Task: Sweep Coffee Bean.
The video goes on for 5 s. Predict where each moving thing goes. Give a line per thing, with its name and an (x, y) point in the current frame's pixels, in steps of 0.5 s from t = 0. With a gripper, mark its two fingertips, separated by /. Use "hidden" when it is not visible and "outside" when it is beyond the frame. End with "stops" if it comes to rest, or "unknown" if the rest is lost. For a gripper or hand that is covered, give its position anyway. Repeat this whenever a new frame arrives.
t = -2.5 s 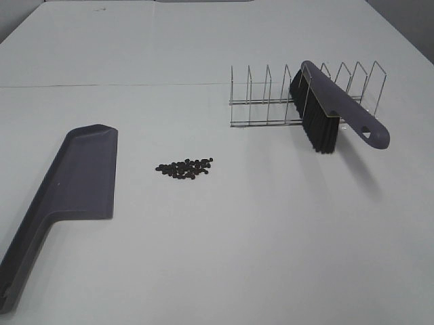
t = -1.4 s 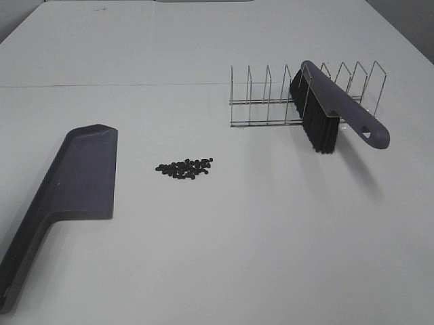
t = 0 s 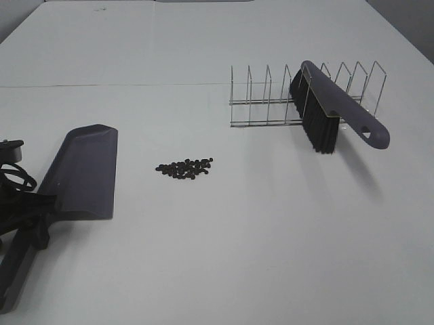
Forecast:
gray dustpan: (68, 194) (58, 192) (62, 194) (63, 194) (64, 194) (64, 194) (64, 194) (64, 194) (64, 194) (64, 193) (70, 178)
gray brush with black bristles: (330, 109) (330, 109) (330, 109) (330, 109) (330, 109) (330, 109) (330, 109) (336, 100) (358, 65) (370, 56) (346, 112)
left gripper: (1, 249)/(43, 248) (5, 249)/(35, 249) (4, 249)/(33, 251) (4, 249)/(33, 251) (4, 249)/(33, 251) (4, 249)/(33, 251) (4, 249)/(33, 251) (4, 249)/(33, 251) (4, 250)/(33, 251) (3, 246)/(32, 248) (6, 222)/(34, 226)
right gripper: outside outside outside outside (334, 51)/(378, 51) (314, 88)/(351, 86) (309, 97)/(340, 95) (319, 101)/(340, 96) (339, 66)/(364, 61) (352, 57)/(379, 50) (322, 113)/(350, 105)

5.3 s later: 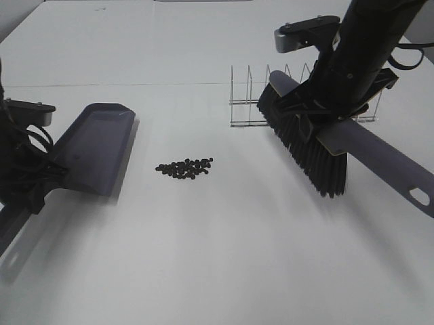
gray dustpan: (73, 171) (97, 183) (105, 187) (106, 189) (107, 191) (102, 190) (97, 188) (95, 187) (97, 185) stops
gray brush with black bristles: (334, 142) (322, 162) (271, 166) (187, 175) (143, 170) (206, 165) (284, 161) (340, 154) (370, 144) (363, 131) (353, 117)
pile of coffee beans: (184, 169) (184, 169) (184, 169) (160, 172) hidden hidden hidden (95, 176) stops
left gripper: (8, 209)/(35, 214) (38, 222)/(62, 228) (43, 225)/(67, 233) (45, 228)/(69, 235) (46, 230)/(70, 238) (43, 231)/(68, 238) (39, 231)/(65, 238) (39, 231)/(65, 237) (42, 229)/(69, 235) stops
right gripper: (306, 142)/(334, 135) (295, 165)/(320, 158) (245, 165)/(267, 158) (165, 178)/(188, 171) (121, 167)/(146, 161) (179, 161)/(205, 155) (253, 156)/(280, 149) (309, 151)/(337, 143) (347, 144)/(372, 138) (343, 131)/(367, 125) (336, 116)/(358, 112)

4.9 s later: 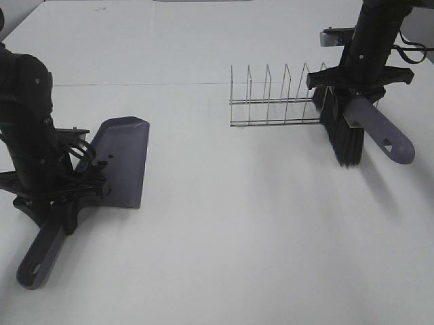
gray dustpan: (98, 184) (100, 182) (104, 178) (112, 172) stops
gray brush with black bristles: (354, 121) (352, 107) (352, 110) (356, 110) stops
pile of coffee beans: (97, 175) (99, 173) (102, 171) (109, 166) stops
left gripper: (43, 228)/(70, 234) (47, 226)/(74, 232) (51, 224)/(79, 229) (61, 219)/(96, 220) (52, 206)/(99, 201) (13, 166)/(55, 164) outside outside outside outside outside
right gripper: (336, 120)/(358, 115) (335, 107)/(356, 102) (329, 111)/(359, 106) (323, 95)/(379, 90) (336, 59)/(397, 60) outside outside outside outside outside outside

